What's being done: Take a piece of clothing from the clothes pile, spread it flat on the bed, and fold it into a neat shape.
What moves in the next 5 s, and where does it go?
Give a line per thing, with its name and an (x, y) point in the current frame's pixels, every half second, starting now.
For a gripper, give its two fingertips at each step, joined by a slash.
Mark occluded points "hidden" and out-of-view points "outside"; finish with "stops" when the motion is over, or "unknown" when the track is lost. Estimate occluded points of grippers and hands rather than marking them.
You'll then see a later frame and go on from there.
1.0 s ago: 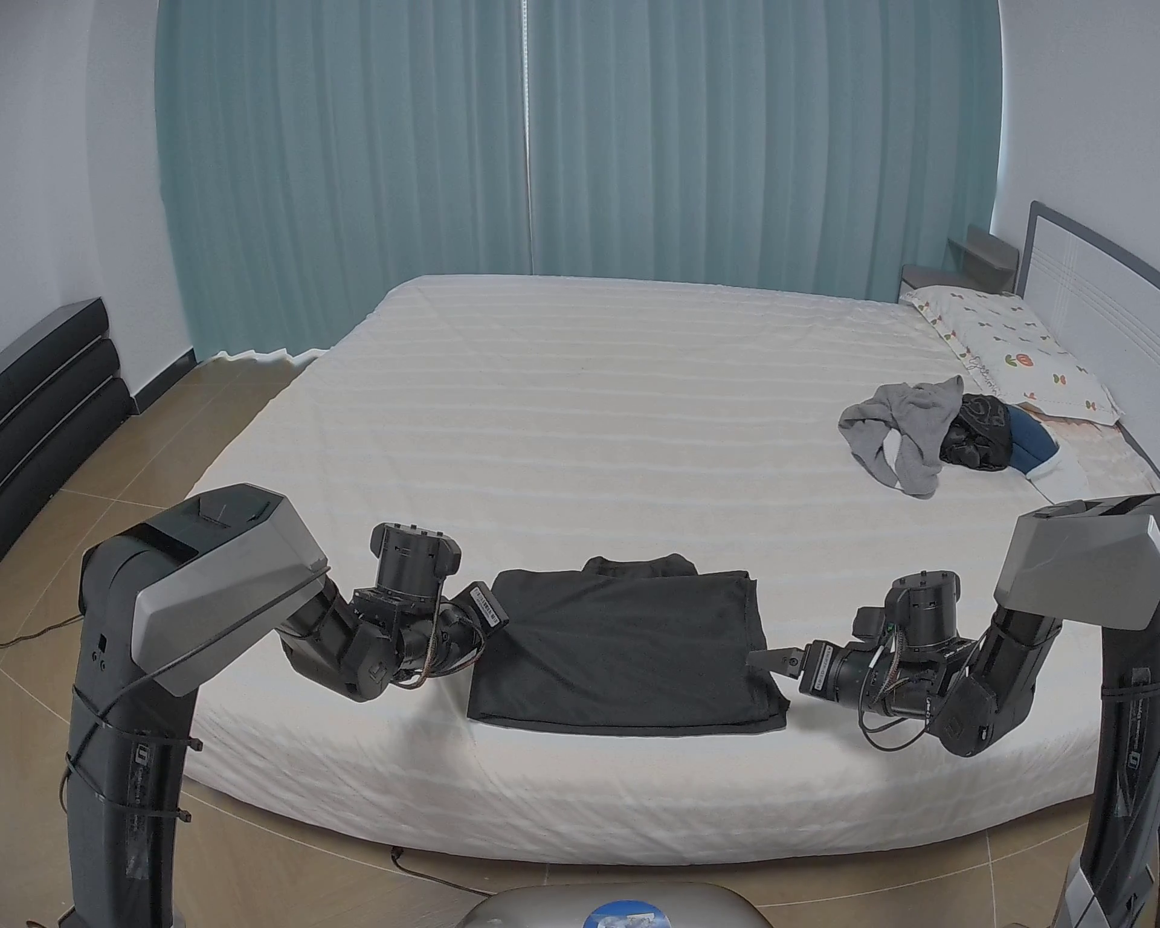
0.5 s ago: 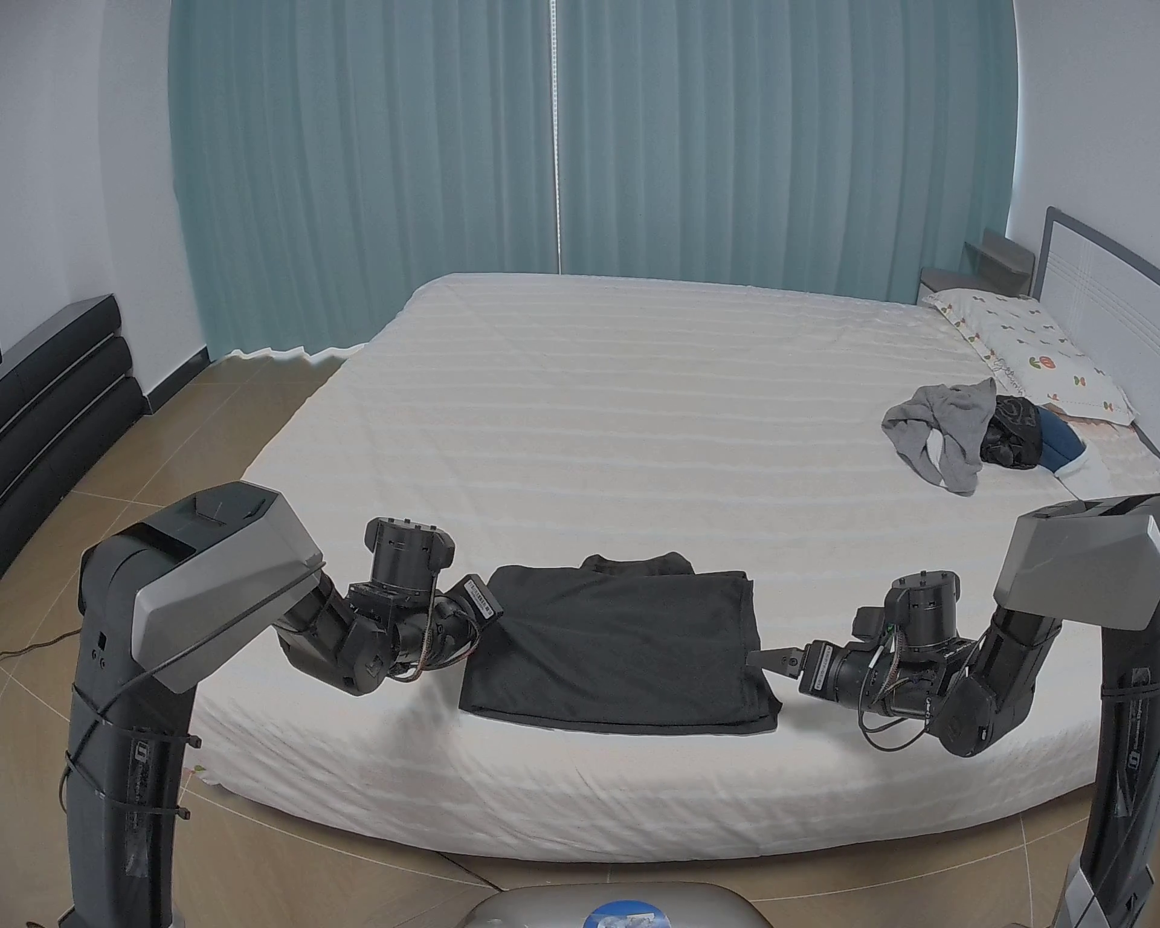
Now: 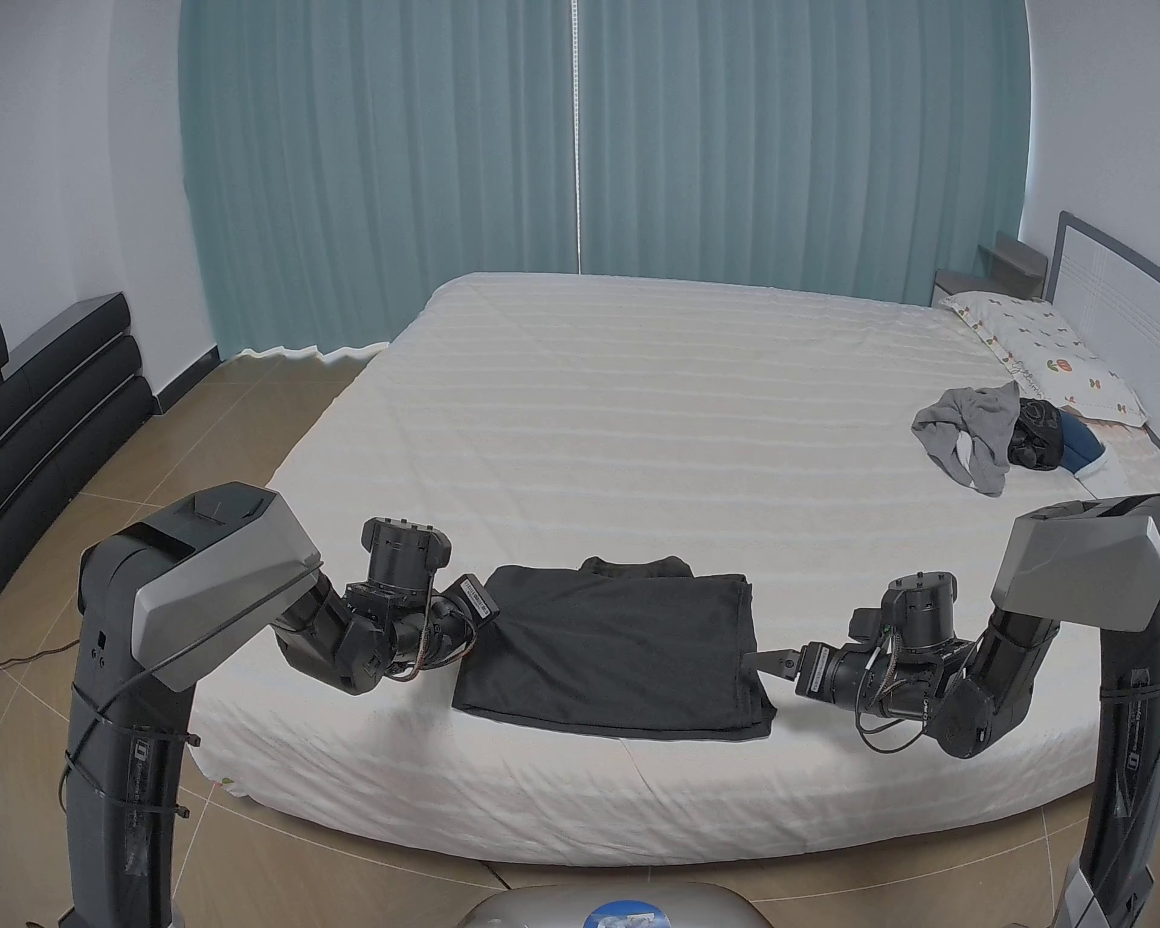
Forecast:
robot's left gripper: (483, 616)/(487, 613) (473, 628)/(499, 607) (455, 641)/(509, 590) (405, 626)/(454, 565) (323, 565)/(375, 497) (183, 508)/(250, 444) (39, 545)/(104, 510) outside/(33, 643) outside/(4, 715) outside/(12, 723) outside/(61, 755)
robot's right gripper: (752, 649)/(806, 668) (751, 650)/(805, 669) (743, 655)/(798, 673) (745, 621)/(802, 642) (784, 565)/(843, 589) (894, 540)/(953, 553) (996, 599)/(1047, 587) (1034, 755)/(1087, 712) (1095, 773)/(1153, 721) (1125, 752)/outside (1111, 762)/outside

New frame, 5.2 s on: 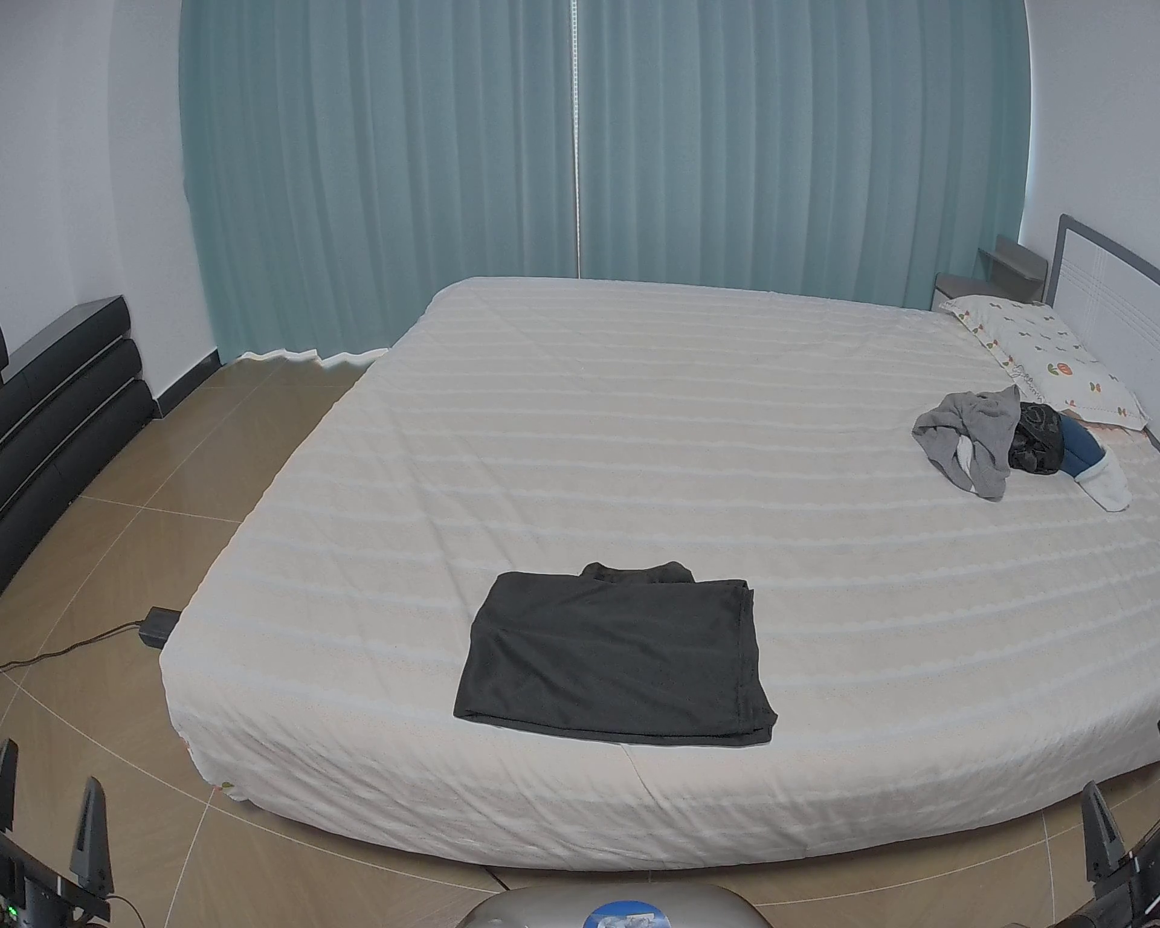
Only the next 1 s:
robot's left gripper: (21, 749)/(100, 786) (28, 757)/(108, 793) (58, 773)/(142, 821)

